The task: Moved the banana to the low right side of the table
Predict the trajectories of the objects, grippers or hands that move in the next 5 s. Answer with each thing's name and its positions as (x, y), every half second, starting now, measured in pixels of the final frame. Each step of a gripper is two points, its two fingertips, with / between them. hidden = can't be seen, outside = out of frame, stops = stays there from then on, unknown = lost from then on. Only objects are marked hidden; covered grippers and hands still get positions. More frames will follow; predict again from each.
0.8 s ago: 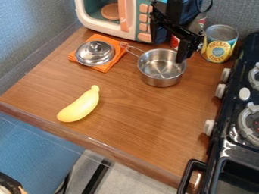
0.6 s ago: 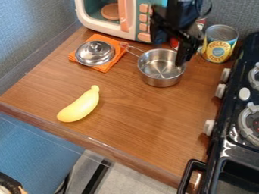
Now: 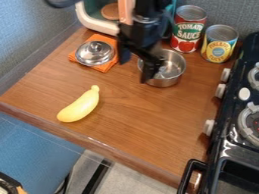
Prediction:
yellow toy banana: (81, 107) (81, 107) (81, 107) (81, 107) (81, 107) (81, 107) (86, 104) (123, 99) (153, 120) (155, 124) (156, 128)
black robot gripper: (122, 64)/(143, 83) (83, 79)/(103, 98) (76, 88)/(94, 103) (73, 92)/(89, 109) (72, 97)/(90, 115) (75, 104)/(96, 121) (81, 102)/(100, 116) (117, 98)/(136, 110) (145, 118)/(166, 130) (146, 111)/(172, 124) (146, 104)/(178, 118)

